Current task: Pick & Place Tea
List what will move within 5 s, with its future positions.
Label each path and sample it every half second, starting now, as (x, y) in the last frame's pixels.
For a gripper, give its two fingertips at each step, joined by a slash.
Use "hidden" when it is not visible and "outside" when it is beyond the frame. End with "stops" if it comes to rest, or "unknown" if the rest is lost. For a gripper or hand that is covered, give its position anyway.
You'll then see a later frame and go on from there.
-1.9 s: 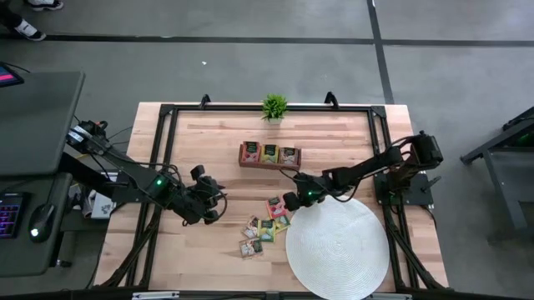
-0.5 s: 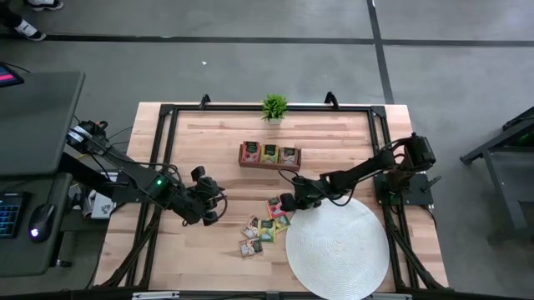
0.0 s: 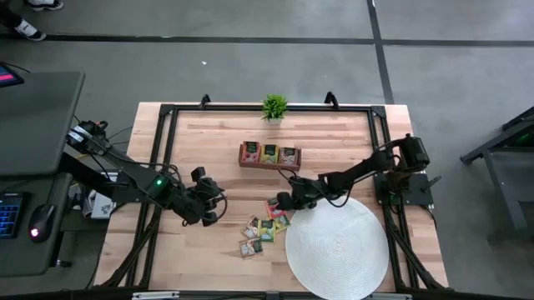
red tea packet: (275, 208) (274, 207) (271, 191) (272, 175) (282, 159) (287, 145) (272, 145) (263, 147) (259, 149) (254, 152) (251, 154)
robot's left gripper: (224, 191)/(226, 197) (224, 191)/(226, 197) (225, 191)/(226, 197) (240, 182)/(242, 188) (260, 150)/(261, 156) (261, 133)/(262, 147) (264, 135)/(263, 147) (263, 136)/(263, 145) (263, 143)/(263, 143) (262, 150)/(262, 150) (255, 145)/(255, 145)
robot's right gripper: (277, 207)/(284, 207) (282, 206)/(283, 206) (279, 196)/(279, 196) (277, 178)/(277, 178) (293, 156)/(293, 156) (298, 146)/(298, 146) (276, 147)/(276, 147) (274, 148)/(274, 148) (274, 146)/(274, 146) (284, 135)/(286, 130) (297, 132)/(300, 123)

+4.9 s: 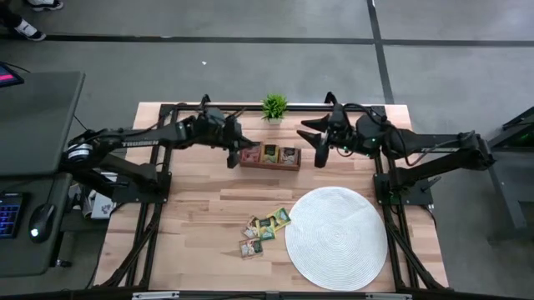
robot's left gripper: (255, 146)/(255, 146) (256, 146)/(256, 146) (254, 148)/(254, 148) (252, 142)/(254, 150) (252, 149)/(252, 152) (249, 181)/(249, 181) (245, 203)/(245, 203) (243, 211)/(243, 211) (255, 226)/(255, 226) (255, 233)/(255, 233) (261, 241)/(261, 241)
robot's right gripper: (297, 131)/(300, 123) (297, 132)/(300, 124) (297, 132)/(300, 124) (297, 134)/(300, 126) (293, 159)/(296, 153) (286, 189)/(288, 182) (280, 217)/(281, 211) (272, 222)/(273, 217) (271, 217)/(273, 211) (273, 219)/(274, 212) (274, 224)/(275, 217)

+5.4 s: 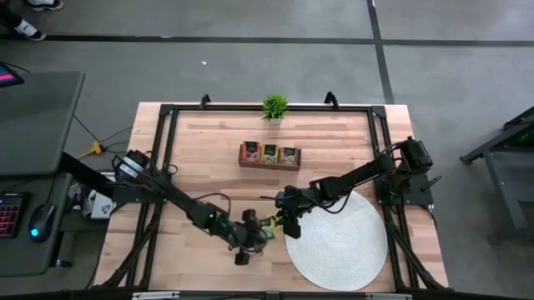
green tea packet: (265, 228) (265, 228) (265, 225) (265, 224) (268, 225) (268, 225) (268, 225) (268, 225) (268, 226) (268, 224) (268, 210)
robot's left gripper: (265, 243)/(265, 243) (263, 238)/(263, 238) (259, 235)/(259, 235) (259, 234)/(259, 234) (260, 236)/(260, 236) (261, 235)/(261, 235) (261, 235)/(261, 235) (261, 235)/(261, 235) (261, 235)/(261, 235) (262, 238)/(262, 238) (254, 219)/(254, 219)

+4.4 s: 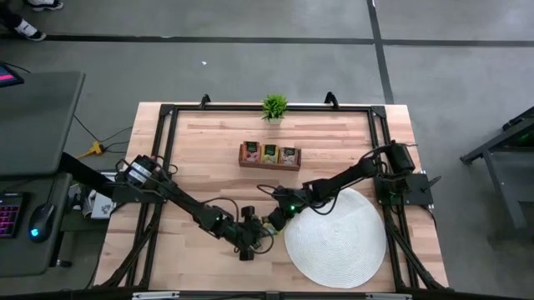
green tea packet: (268, 226) (268, 212) (268, 197) (268, 181) (269, 163) (270, 153) stops
robot's left gripper: (263, 237)/(263, 237) (258, 224)/(258, 224) (238, 206)/(238, 206) (231, 199)/(231, 199) (229, 197)/(229, 197) (229, 200)/(229, 200) (229, 201)/(229, 201) (229, 201)/(229, 201) (229, 201)/(229, 201) (231, 202)/(231, 202) (239, 207)/(239, 207)
robot's right gripper: (271, 219)/(271, 219) (269, 218)/(269, 218) (265, 202)/(265, 202) (272, 171)/(272, 171) (270, 150)/(270, 150) (272, 145)/(272, 145) (271, 149)/(271, 149) (271, 149)/(272, 148) (270, 154)/(273, 148) (288, 195)/(288, 195) (292, 218)/(292, 218)

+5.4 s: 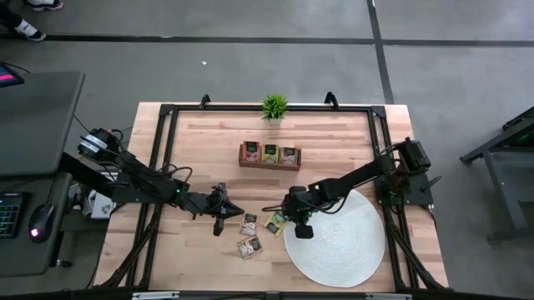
green tea packet: (276, 223) (275, 223) (272, 223) (266, 210) (263, 205) (262, 203) (261, 203) (261, 203) (260, 196) (259, 189) (259, 165)
robot's left gripper: (244, 213)/(244, 213) (246, 215)/(246, 215) (246, 215)/(246, 215) (245, 210)/(245, 211) (240, 201)/(244, 206) (244, 198)/(251, 201) (252, 200)/(260, 203) (256, 204)/(256, 204) (257, 200)/(257, 200) (256, 187)/(256, 187) (256, 166)/(256, 166)
robot's right gripper: (289, 221)/(289, 221) (279, 218)/(279, 218) (282, 224)/(282, 224) (274, 212)/(274, 212) (268, 209)/(268, 209) (267, 208)/(267, 208) (267, 208)/(267, 208) (267, 208)/(267, 208) (265, 207)/(265, 207) (268, 184)/(268, 184) (269, 166)/(270, 161)

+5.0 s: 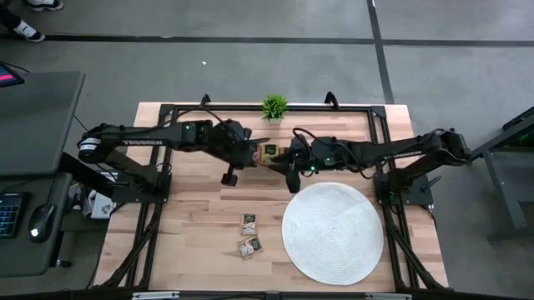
green tea packet: (259, 165) (257, 165) (257, 165) (255, 166) (255, 165) (256, 165) (257, 158) (257, 144) (256, 130) (257, 120) (255, 122)
robot's left gripper: (256, 166)/(256, 166) (257, 161)/(257, 161) (259, 161)/(259, 161) (254, 164)/(254, 164) (256, 164)/(256, 164) (256, 164)/(256, 164) (254, 154)/(254, 154) (241, 139)/(241, 139) (236, 116)/(236, 126) (251, 110)/(248, 125) (251, 109)/(247, 122)
robot's right gripper: (269, 166)/(270, 161) (264, 170)/(266, 163) (262, 165)/(264, 160) (261, 170)/(263, 164) (265, 172)/(267, 165) (264, 165)/(265, 164) (265, 159)/(265, 159) (263, 154)/(263, 154) (264, 131)/(264, 131) (266, 123)/(266, 123) (265, 125)/(265, 125)

